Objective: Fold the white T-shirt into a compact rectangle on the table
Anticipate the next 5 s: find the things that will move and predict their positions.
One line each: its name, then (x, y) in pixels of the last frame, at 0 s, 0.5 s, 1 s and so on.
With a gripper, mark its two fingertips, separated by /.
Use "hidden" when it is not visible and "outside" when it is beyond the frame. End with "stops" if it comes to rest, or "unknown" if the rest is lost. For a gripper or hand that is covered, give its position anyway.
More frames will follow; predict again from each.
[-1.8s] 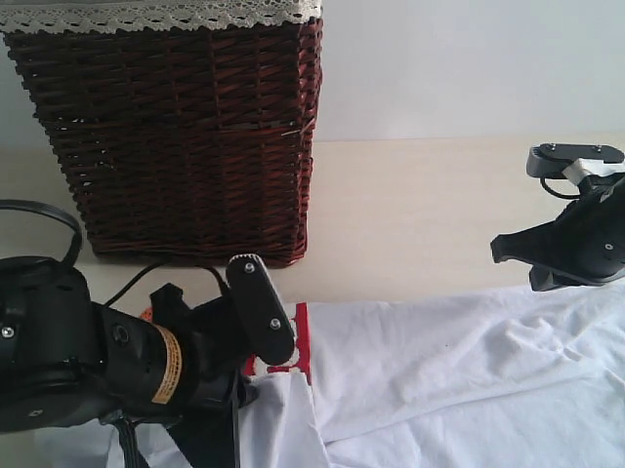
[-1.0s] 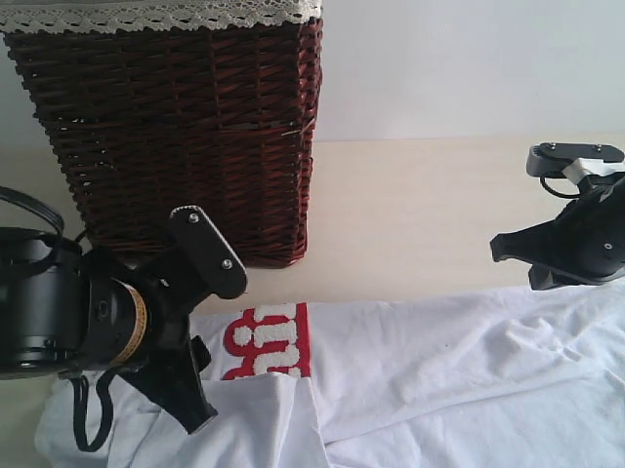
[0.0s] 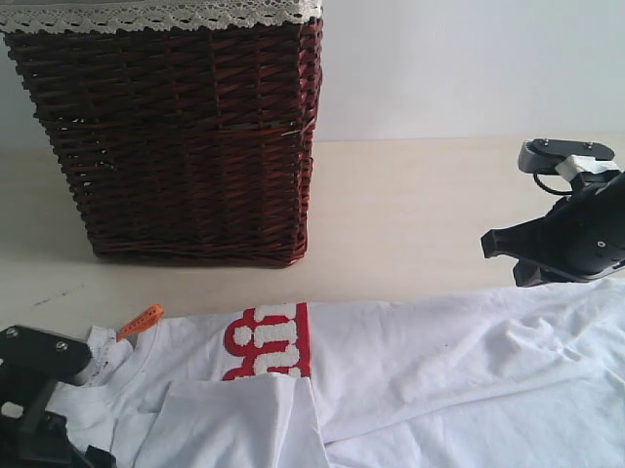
white T-shirt: (363, 385) (363, 385) (363, 385) (365, 385) (367, 385) (368, 385) (363, 385) (363, 385) (347, 384) (326, 383) (326, 383)
robot's left gripper: outside (125, 454)/(171, 466) (130, 451)/(175, 465) (150, 460)/(158, 464) (168, 420)/(168, 422) (156, 381)/(179, 417) (38, 367)/(96, 370) (208, 348)/(209, 349) (122, 380)/(122, 380) (103, 333)/(103, 333) (221, 313)/(221, 314)
robot's right gripper: (515, 280)/(516, 280) (515, 282)/(515, 282) (515, 282)/(515, 282) (515, 282)/(515, 282) (515, 282)/(515, 282) (515, 283)/(515, 283) (515, 281)/(515, 281) (526, 221)/(527, 221) (527, 231)/(528, 231) (527, 234)/(528, 234) (513, 279)/(513, 279)

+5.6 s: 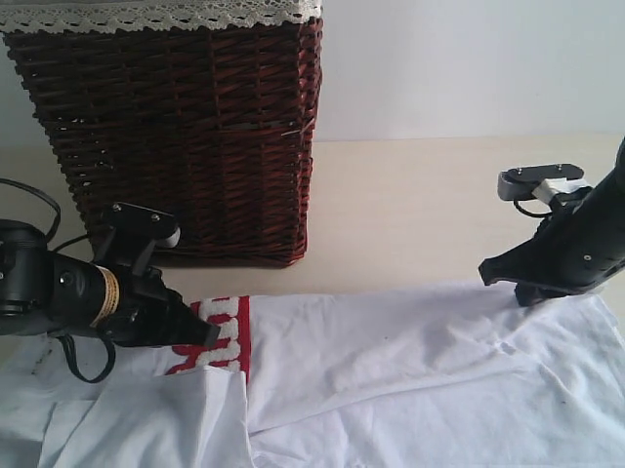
robot's left gripper: (194, 325)/(195, 325) (176, 325)/(177, 325) (182, 323)/(182, 323) (187, 297)/(188, 297) (181, 296)/(181, 297) (175, 317)/(175, 317) (125, 292)/(126, 292) (88, 309)/(89, 309) (107, 374)/(108, 374) (150, 405)/(197, 424) (177, 388)/(222, 411)
robot's right gripper: (519, 300)/(520, 300) (549, 304)/(549, 304) (552, 266)/(553, 266) (574, 335)/(599, 332) (572, 320)/(598, 318) (587, 360)/(614, 358) (610, 295)/outside (549, 222)/(549, 222) (516, 211)/(517, 211) (505, 209)/(505, 210) (506, 205)/(506, 206)

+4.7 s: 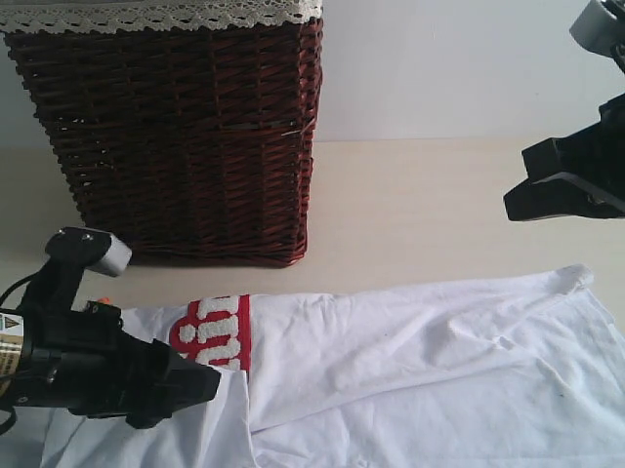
robot's left gripper: (175, 370)/(219, 392) (196, 381)/(230, 401) (257, 365)/(259, 367) (227, 337)/(258, 378) (231, 327)/(234, 330) (174, 396)/(174, 397) (203, 375)/(203, 376) (214, 426)/(214, 426) (147, 277)/(147, 277) (53, 262)/(103, 261) outside/(17, 291)

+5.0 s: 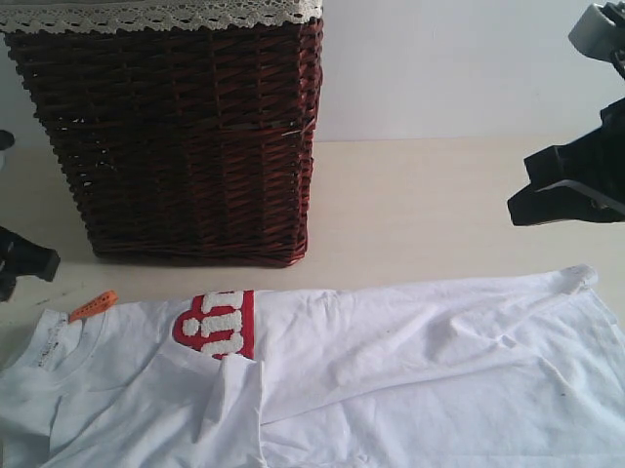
robot's left gripper: outside/(17, 291) outside/(26, 355) (7, 366)/(59, 358) (56, 362)/(103, 350) (78, 367)/(122, 348) (93, 355)/(132, 333) (90, 352)/(125, 323) (74, 354)/(112, 331) (53, 364)/(93, 348) (59, 359)/(99, 341) (81, 362)/(103, 350)

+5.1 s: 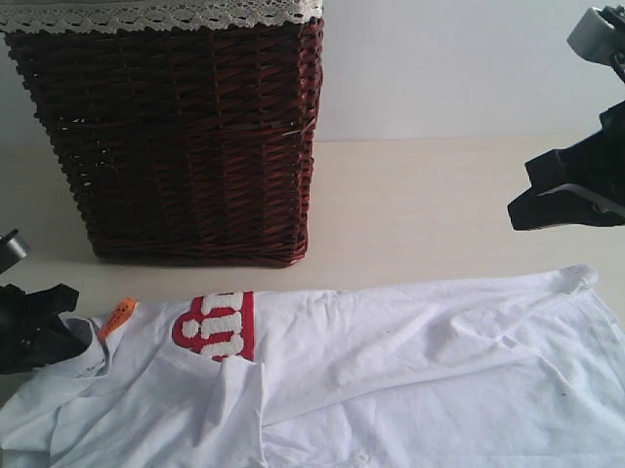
white T-shirt: (327, 379) (320, 373) (298, 348) (356, 353) (419, 370) (432, 373) stops
robot's left gripper: (89, 363)/(96, 360) (76, 328)/(79, 327) (84, 248)/(86, 246) (260, 217)/(263, 215) (371, 232)/(447, 214) (324, 144)/(325, 144) (152, 115)/(152, 115) outside outside outside outside
robot's right gripper: (508, 218)/(509, 218) (508, 218)/(509, 218) (509, 217)/(509, 217) (509, 217)/(509, 217) (508, 221)/(508, 221) (509, 220)/(509, 220) (564, 135)/(564, 135) outside outside stops

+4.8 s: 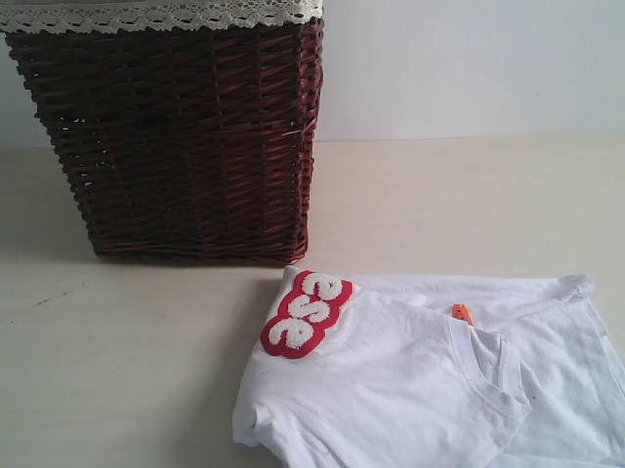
robot's right gripper: outside outside outside outside outside outside outside (517, 363)/(591, 375) (469, 399)/(539, 421) (442, 402)/(504, 426) (409, 400)/(459, 416)

